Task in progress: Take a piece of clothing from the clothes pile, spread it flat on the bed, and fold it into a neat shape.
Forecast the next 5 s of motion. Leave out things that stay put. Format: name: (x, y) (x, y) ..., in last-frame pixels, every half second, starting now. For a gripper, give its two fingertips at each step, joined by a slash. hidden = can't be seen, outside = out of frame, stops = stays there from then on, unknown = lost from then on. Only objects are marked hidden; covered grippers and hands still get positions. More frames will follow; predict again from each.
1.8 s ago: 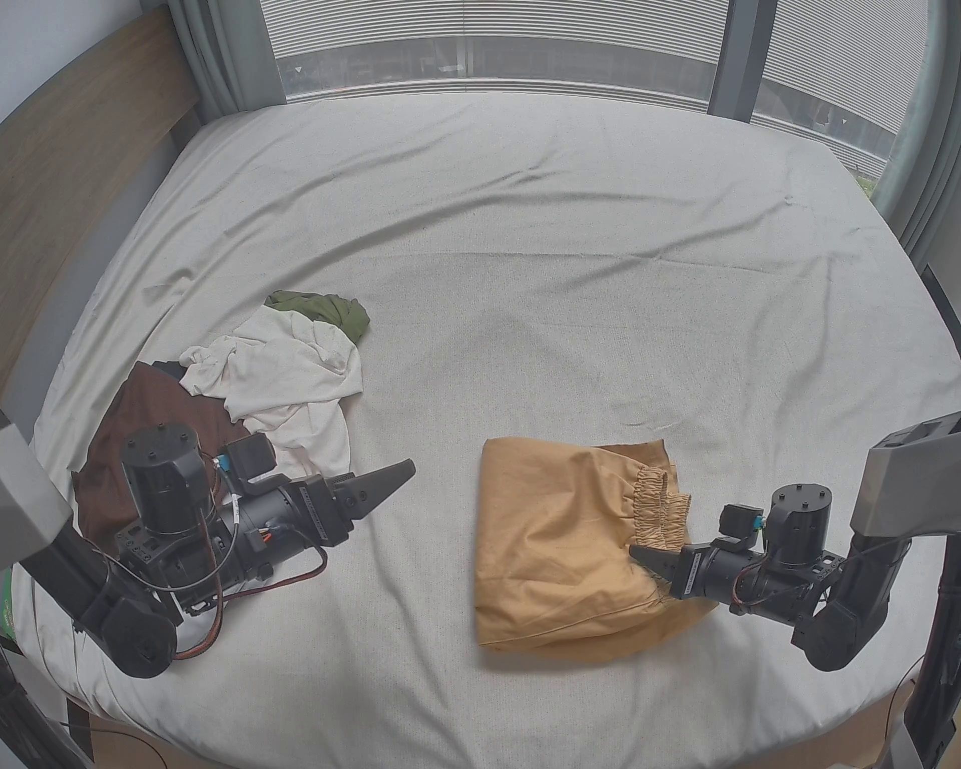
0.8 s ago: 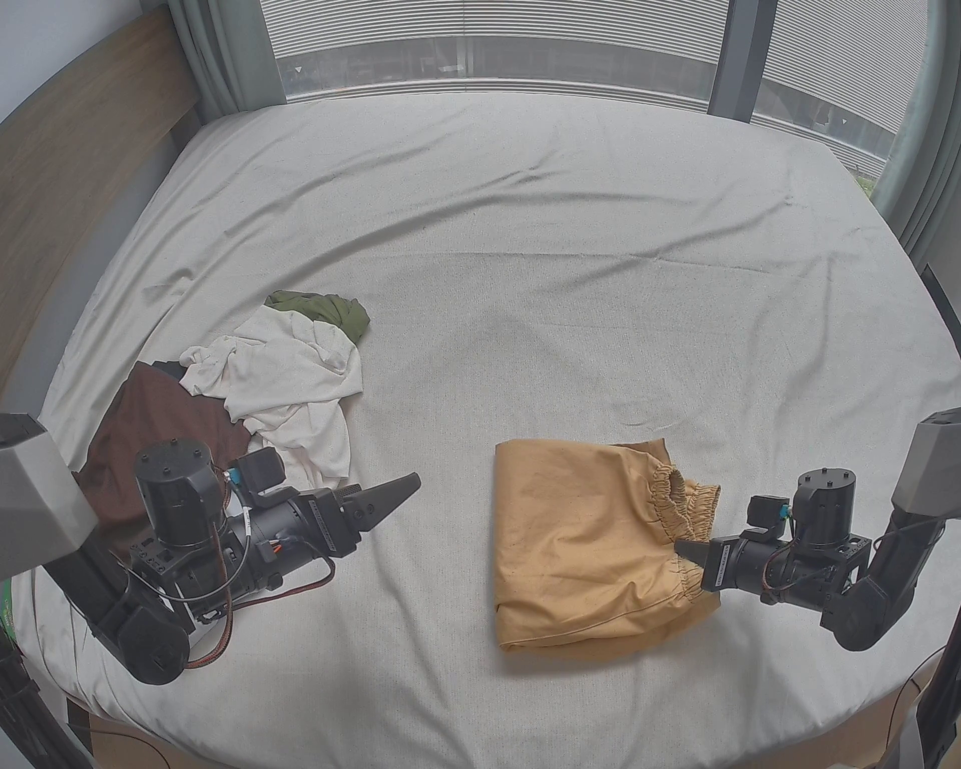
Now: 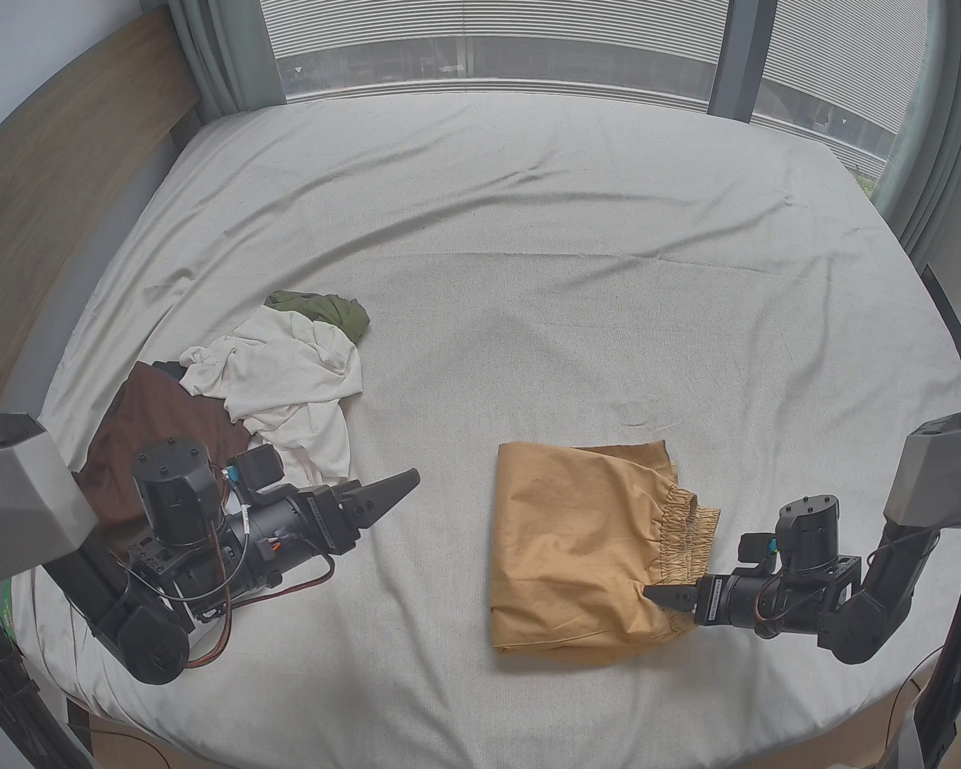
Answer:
folded tan trousers: (595, 551) (595, 551) (593, 550) (580, 541) (575, 530) (554, 477) (533, 424) (521, 330) (506, 282) (507, 277) (510, 323)
robot's left gripper: (358, 482)/(414, 475) (358, 480)/(414, 473) (358, 474)/(414, 467) (355, 462)/(409, 455) (348, 447)/(400, 436) (339, 444)/(386, 427) (327, 452)/(373, 437) (318, 473)/(366, 468) (315, 475)/(364, 470) (317, 478)/(365, 475) (320, 481)/(367, 479)
robot's right gripper: (645, 589)/(696, 590) (627, 591)/(672, 601) (641, 591)/(650, 593) (621, 550)/(628, 553) (620, 516)/(624, 520) (601, 468)/(605, 472) (573, 365)/(578, 375) (561, 257)/(567, 271) (539, 216)/(546, 229) (536, 223)/(542, 234) (547, 300)/(554, 310)

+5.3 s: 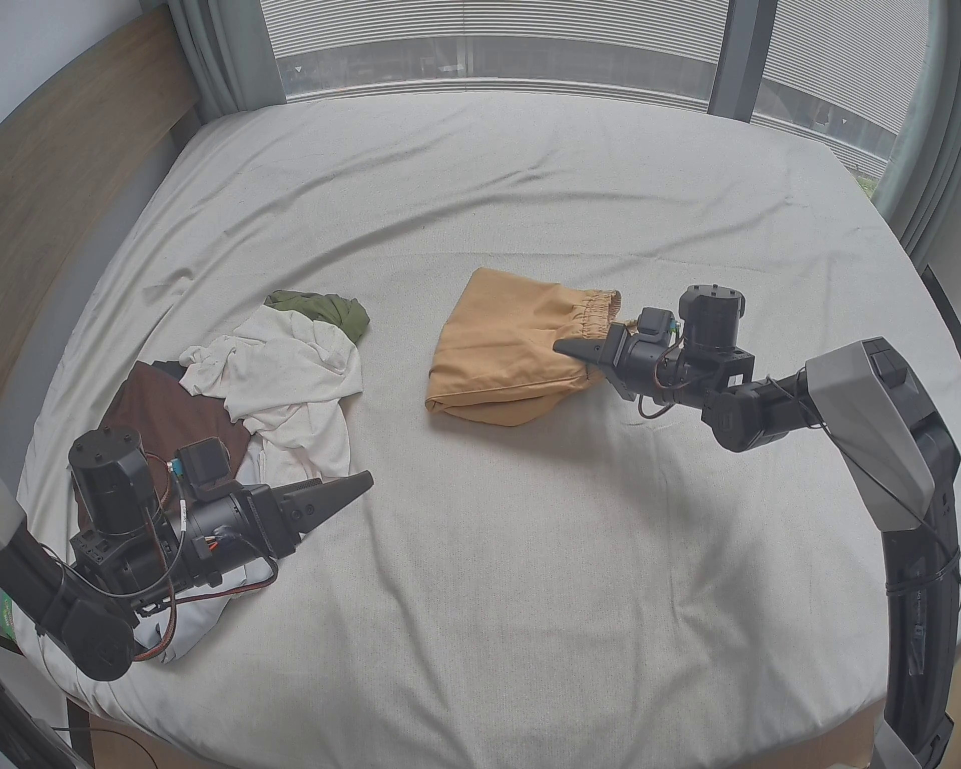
folded tan trousers: (515, 344) (527, 356) stops
robot's left gripper: (320, 481)/(367, 478) (320, 481)/(367, 478) (320, 480)/(368, 477) (319, 466)/(366, 465) (317, 461)/(364, 459) (315, 457)/(362, 455) (301, 431)/(337, 431) (179, 534)/(177, 575) (114, 647)/(111, 736) (82, 649)/(140, 709) (46, 644)/(115, 686)
robot's right gripper: (559, 346)/(566, 354) (575, 377)/(582, 384) (581, 390)/(616, 414) (626, 321)/(658, 351) (567, 320)/(601, 348) (567, 360)/(603, 386) (651, 287)/(680, 324) (894, 355)/(879, 357) outside (921, 626)/outside (915, 633)/outside

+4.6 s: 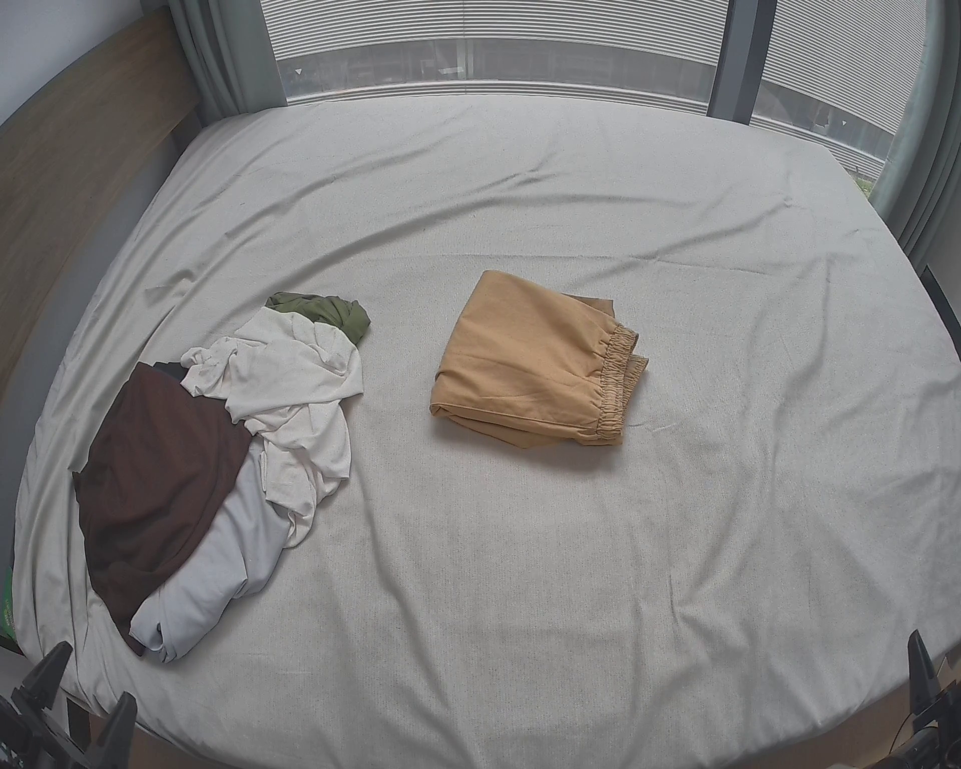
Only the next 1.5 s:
robot's left gripper: (65, 642)/(124, 692) (45, 643)/(114, 685) stops
robot's right gripper: (919, 628)/outside (913, 635)/outside (904, 646)/(957, 600) (910, 637)/(960, 603)

